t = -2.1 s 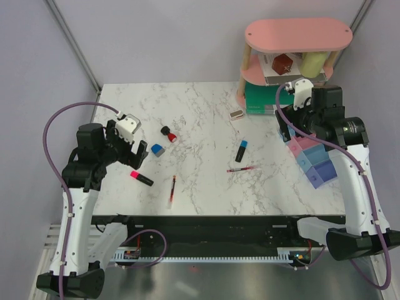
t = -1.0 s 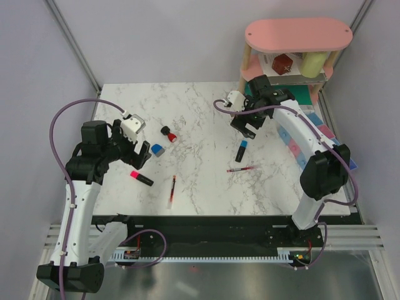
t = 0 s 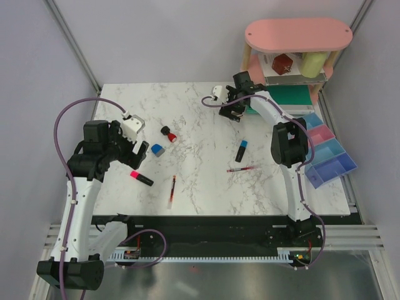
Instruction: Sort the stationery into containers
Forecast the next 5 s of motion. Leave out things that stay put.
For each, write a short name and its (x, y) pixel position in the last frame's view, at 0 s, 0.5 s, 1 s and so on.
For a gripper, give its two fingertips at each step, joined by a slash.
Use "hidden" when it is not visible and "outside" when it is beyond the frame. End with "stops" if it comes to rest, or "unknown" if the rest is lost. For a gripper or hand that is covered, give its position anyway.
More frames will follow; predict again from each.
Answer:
small white stapler: (236, 115) (236, 115) hidden hidden (255, 118) hidden (326, 166) (331, 167) (330, 157) (329, 153) (326, 152)
robot's left gripper: (126, 142)/(145, 155) (125, 142)/(144, 156) (126, 143)/(145, 156) (128, 143)/(146, 157) (143, 150)/(157, 166) (144, 151)/(157, 170) (143, 156)/(156, 176) stops
robot's right gripper: (231, 119)/(235, 103) (237, 121)/(240, 105) (235, 121)/(236, 113) (233, 127)/(234, 122) (249, 120)/(253, 117) (298, 130)/(304, 128) (317, 159)/(324, 158) (329, 165)/(336, 165) (328, 152)/(335, 152) (326, 150)/(333, 150) (320, 149)/(330, 151)

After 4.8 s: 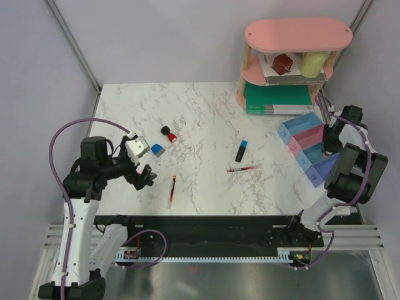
small white stapler: (328, 152) (323, 153) (323, 153) (323, 153) (319, 149) (303, 144) (281, 137) (256, 129) (241, 125) (225, 126) (223, 125)
four-bin pastel organizer: (316, 150) (316, 150) (316, 150) (316, 150) (310, 147) (292, 144) (270, 137) (246, 131) (231, 128) (216, 130) (214, 129)
blue-capped black highlighter: (241, 151) (241, 151) (241, 151) (241, 151) (241, 151) (241, 151) (238, 155) (233, 158) stops
robot's right gripper: (323, 151)/(330, 151) (319, 146)/(330, 148) (318, 136)/(328, 139) (318, 138)/(328, 142) (308, 140)/(316, 142) (290, 138)/(299, 138) (267, 133)/(275, 132) (243, 132)/(250, 129) (226, 125)/(233, 121) (208, 123)/(215, 119) (210, 118)/(218, 112)

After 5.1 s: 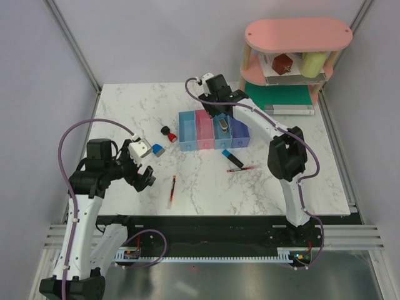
blue-capped black highlighter: (233, 159) (233, 159) (233, 159) (232, 160) (230, 155) (228, 134) (236, 119) (236, 121) (238, 122) (240, 124) (240, 126)
robot's left gripper: (141, 160)/(155, 178) (141, 153)/(155, 170) (141, 150)/(155, 165) (140, 150)/(155, 165) (137, 150)/(152, 165) (131, 159)/(148, 169) (130, 159)/(148, 164) (134, 166)/(151, 170) (135, 172)/(152, 175) (136, 174)/(153, 176) (136, 170)/(153, 173)
robot's right gripper: (210, 113)/(220, 106) (233, 158)/(239, 148) (231, 166)/(235, 156) (229, 161)/(230, 159) (230, 159)/(231, 159) (226, 133)/(227, 132) (232, 116)/(233, 115) (230, 117)/(232, 116) (232, 118)/(236, 115) (235, 111)/(241, 107) (237, 117)/(243, 113)

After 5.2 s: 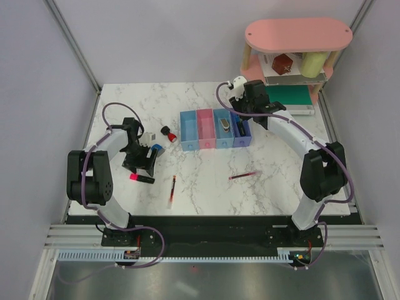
pink-capped black highlighter: (142, 178) (142, 178) (142, 178) (142, 178) (142, 180) (143, 180) (145, 179) (147, 177) (150, 170) (152, 161) (152, 161)
robot's left gripper: (137, 172)/(153, 175) (136, 168)/(153, 170) (137, 177)/(152, 180) (131, 187)/(146, 191) (129, 185)/(145, 191) (129, 181)/(145, 188) (135, 179)/(150, 186) (136, 176)/(152, 184) (139, 167)/(154, 175) (140, 152)/(157, 161) (150, 152)/(168, 160)

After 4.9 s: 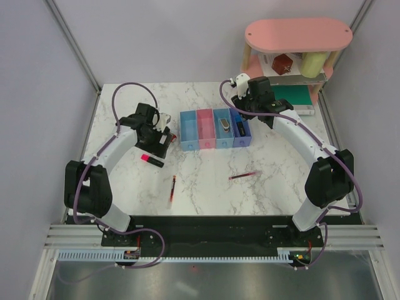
robot's left gripper: (147, 149)/(165, 157) (154, 158)/(171, 168) (162, 162)/(177, 171) (162, 162)/(178, 171) (168, 158)/(183, 168) (167, 160)/(182, 170) (151, 166)/(166, 176) (147, 160)/(163, 170) (146, 161)/(162, 170) (154, 166)/(155, 166) (149, 163)/(151, 164)
robot's right gripper: (240, 113)/(247, 108) (240, 113)/(247, 108) (240, 113)/(248, 107) (241, 113)/(248, 108) (241, 113)/(248, 108) (241, 114)/(249, 108) (240, 114)/(248, 109) (239, 114)/(247, 109) (239, 115)/(247, 109) (239, 115)/(246, 109) (236, 124)/(250, 112)

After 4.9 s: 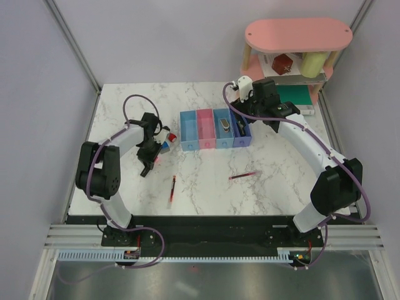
pink-capped black highlighter: (149, 166) (166, 130) (201, 117) (228, 114) (238, 112) (241, 119) (237, 125) stops
red pen with clear cap: (244, 175) (244, 175) (244, 175) (244, 175) (243, 172) (242, 170) (242, 169) (240, 163) (239, 160) (232, 136) (214, 115)
robot's left gripper: (149, 166)/(151, 167) (166, 129)/(170, 131) (202, 119)/(205, 120) (230, 116)/(232, 117) (240, 114)/(242, 115) (240, 117)/(244, 118) (236, 118)/(245, 122) (217, 102)/(228, 107) (176, 108)/(190, 119) (160, 145)/(173, 158) (159, 164)/(171, 176)
robot's right gripper: (236, 120)/(250, 109) (246, 158)/(252, 143) (253, 175)/(255, 160) (252, 175)/(253, 160) (250, 176)/(251, 161) (245, 174)/(246, 158) (243, 172)/(244, 157) (241, 166)/(241, 160) (242, 166)/(242, 166) (230, 134)/(230, 134) (210, 113)/(210, 113)

